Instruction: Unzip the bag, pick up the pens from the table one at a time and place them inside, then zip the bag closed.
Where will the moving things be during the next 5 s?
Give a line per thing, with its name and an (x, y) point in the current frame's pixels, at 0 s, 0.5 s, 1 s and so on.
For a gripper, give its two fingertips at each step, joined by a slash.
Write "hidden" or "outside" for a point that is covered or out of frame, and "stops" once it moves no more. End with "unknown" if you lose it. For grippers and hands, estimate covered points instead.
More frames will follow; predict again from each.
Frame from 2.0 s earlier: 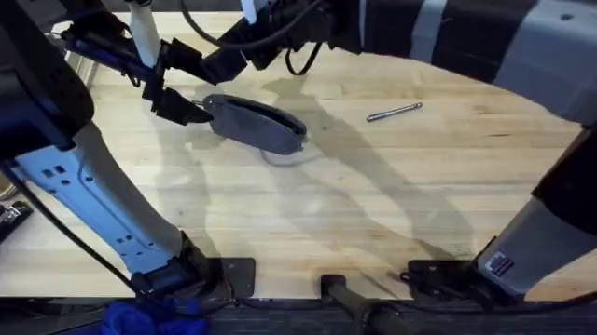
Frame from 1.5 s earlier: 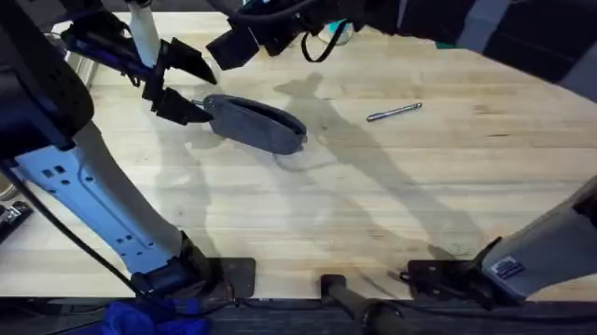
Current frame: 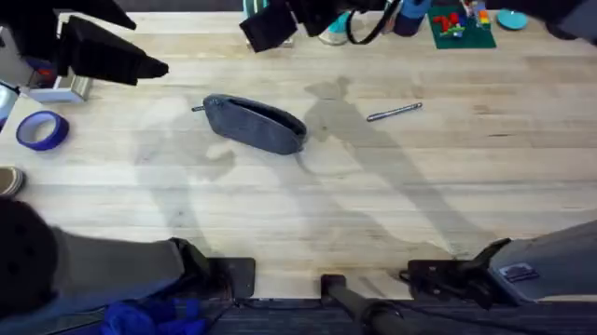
robot's left gripper: (136, 25)/(165, 61) (176, 83)/(205, 123) (175, 89)/(209, 124) stops
robot's right gripper: (253, 31)/(293, 2) (273, 60)/(311, 31) (297, 96)/(325, 65) (310, 83)/(311, 83) (303, 98)/(303, 98) (294, 114)/(294, 114) (286, 121)/(286, 121) (281, 129)/(281, 129) (281, 132)/(281, 130) (272, 146)/(288, 116) (272, 146)/(288, 116)

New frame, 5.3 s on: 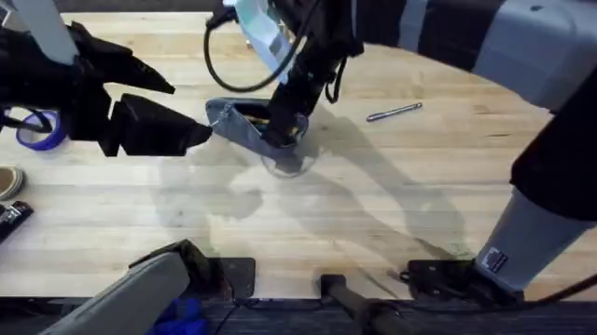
robot's right gripper: (270, 140)/(287, 110) (276, 115)/(298, 85) (320, 56)/(355, 30) (352, 49)/(396, 30) (381, 80)/(419, 54) (432, 74)/(459, 38) (433, 68)/(445, 23) (421, 111)/(426, 75) (406, 124)/(411, 91) (397, 129)/(402, 100) (396, 121)/(398, 106)

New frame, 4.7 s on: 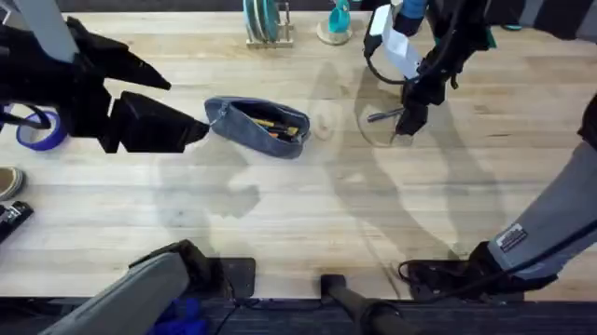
silver pen: (395, 112) (394, 111) (394, 112) (393, 109) (388, 90) (378, 83) (357, 85) (325, 92) (302, 93) (282, 102) (276, 113)
robot's right gripper: (395, 130)/(400, 102) (396, 113)/(396, 113) (395, 113)/(395, 113) (395, 111)/(395, 111) (390, 93)/(390, 93) (385, 80)/(385, 79) (362, 89)/(362, 88) (326, 99)/(326, 98) (311, 98)/(311, 98) (288, 105)/(288, 105) (280, 118)/(280, 118)

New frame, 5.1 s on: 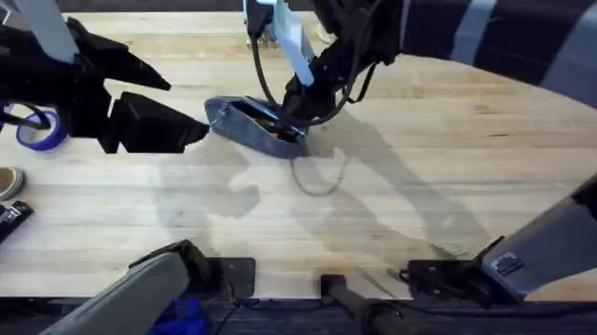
robot's left gripper: (170, 86)/(206, 121) (170, 86)/(206, 121) (170, 86)/(206, 121) (170, 86)/(206, 121) (170, 86)/(206, 121) (170, 86)/(206, 121) (170, 86)/(206, 121) (170, 85)/(205, 120) (170, 84)/(205, 121) (169, 80)/(204, 118) (157, 76)/(185, 111)
robot's right gripper: (279, 119)/(279, 119) (276, 118)/(276, 118) (273, 121)/(273, 121) (269, 124)/(269, 124) (268, 142)/(271, 106) (264, 139)/(270, 104) (257, 114)/(274, 79) (270, 98)/(298, 68) (271, 96)/(301, 68) stops

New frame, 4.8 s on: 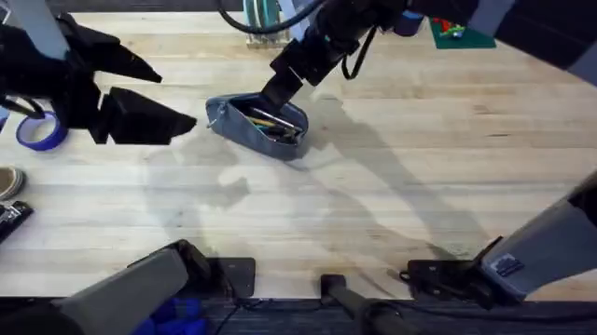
robot's left gripper: (161, 79)/(193, 115) (150, 72)/(172, 105) (154, 74)/(167, 104) (168, 76)/(175, 106) (183, 76)/(188, 105) stops
robot's right gripper: (273, 99)/(303, 71) (273, 99)/(303, 71) (274, 99)/(303, 71) (273, 99)/(303, 71) (273, 99)/(303, 70) (274, 99)/(303, 71) (268, 98)/(305, 79) (250, 87)/(291, 77) (240, 80)/(291, 71) (223, 70)/(282, 70) (193, 78)/(256, 84)

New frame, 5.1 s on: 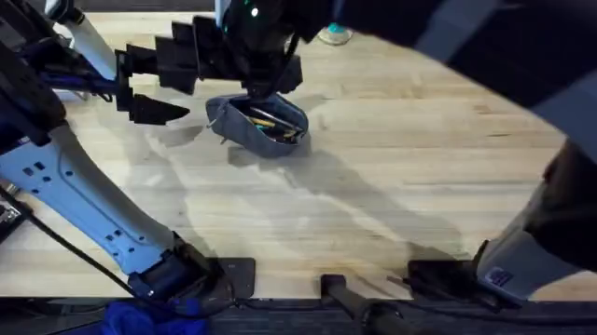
robot's right gripper: (194, 85)/(254, 91) (187, 100)/(243, 105) (187, 109)/(238, 114) (188, 112)/(237, 118) (186, 107)/(236, 114) (196, 111)/(241, 114) (204, 111)/(244, 113) (212, 112)/(239, 114) (216, 111)/(238, 112) (220, 113)/(241, 113) (228, 112)/(238, 111)

